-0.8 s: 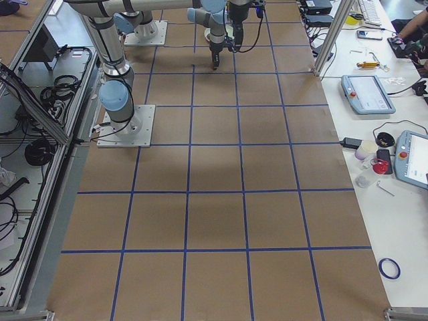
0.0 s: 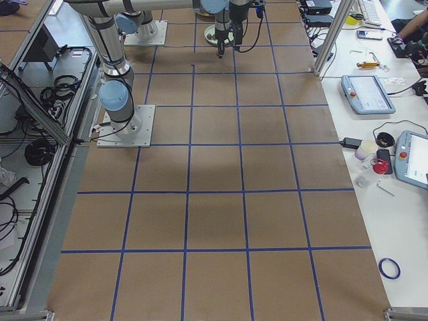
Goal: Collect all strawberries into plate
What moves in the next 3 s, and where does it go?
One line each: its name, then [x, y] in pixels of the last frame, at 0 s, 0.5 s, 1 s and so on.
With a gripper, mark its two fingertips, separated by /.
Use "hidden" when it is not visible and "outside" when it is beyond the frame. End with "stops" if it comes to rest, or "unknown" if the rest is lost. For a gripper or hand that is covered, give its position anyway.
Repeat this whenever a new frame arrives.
red strawberry: [220, 56] [222, 41] [222, 32] [220, 35] stops
robot's left gripper: [220, 53]/[220, 57] [225, 36]/[225, 39] [221, 29]/[221, 33] [222, 21]/[221, 30] [232, 5]/[232, 14] outside/[240, 1] outside

